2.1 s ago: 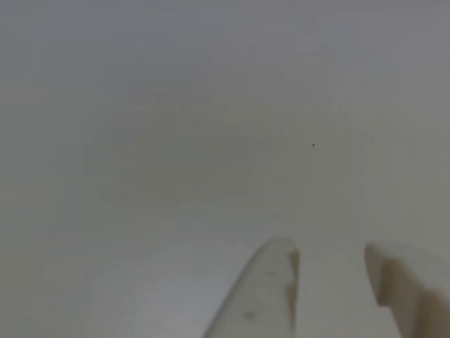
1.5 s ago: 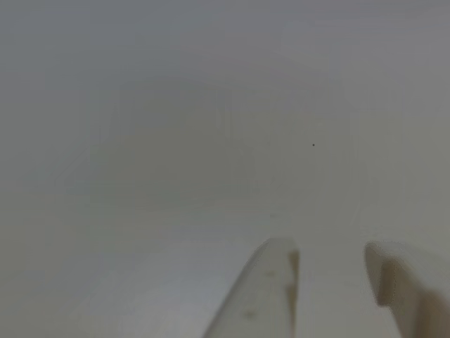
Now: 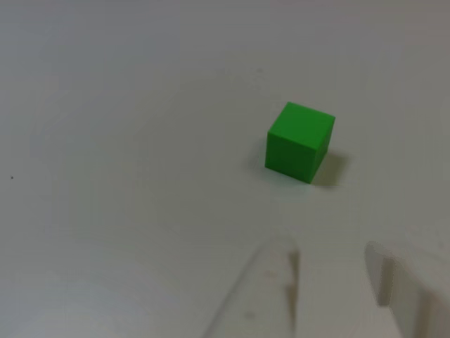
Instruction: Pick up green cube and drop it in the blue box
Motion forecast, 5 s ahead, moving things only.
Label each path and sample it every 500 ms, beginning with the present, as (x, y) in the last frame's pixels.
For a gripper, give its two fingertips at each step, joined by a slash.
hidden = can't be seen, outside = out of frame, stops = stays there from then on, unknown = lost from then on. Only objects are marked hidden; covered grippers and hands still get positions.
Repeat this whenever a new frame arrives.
green cube: (300, 142) (303, 148) (309, 160) (311, 232) (325, 152) (338, 138) (350, 153) (363, 159) (374, 193) (384, 210) (395, 206)
white robot gripper: (290, 244)/(371, 246) (290, 244)/(371, 246) (290, 244)/(371, 246) (290, 244)/(371, 246) (290, 244)/(371, 246) (290, 244)/(371, 246) (290, 244)/(371, 246) (290, 244)/(371, 246) (290, 244)/(420, 246) (290, 244)/(449, 247) (290, 244)/(449, 250)

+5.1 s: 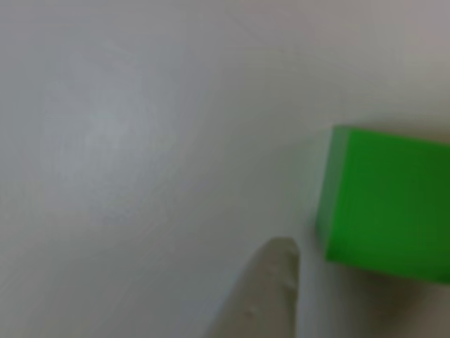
green cube: (396, 205) (411, 253) (414, 264) (411, 271) (396, 272) (370, 275) stops
white robot gripper: (290, 244)/(449, 250) (290, 244)/(449, 250) (290, 244)/(449, 249) (290, 244)/(449, 246) (290, 244)/(445, 244) (290, 244)/(418, 243) stops

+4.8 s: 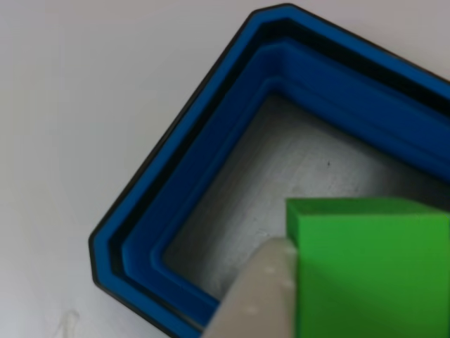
green cube: (370, 275) (370, 275) (334, 255) (299, 225) (278, 198) (258, 171) (257, 101) (259, 88) (288, 44) (322, 36) (357, 12)
white robot gripper: (290, 244)/(418, 243) (290, 244)/(418, 243) (290, 244)/(430, 243) (290, 244)/(438, 242) (290, 244)/(438, 242) (290, 244)/(439, 242) (290, 244)/(411, 244) (290, 244)/(371, 246) stops

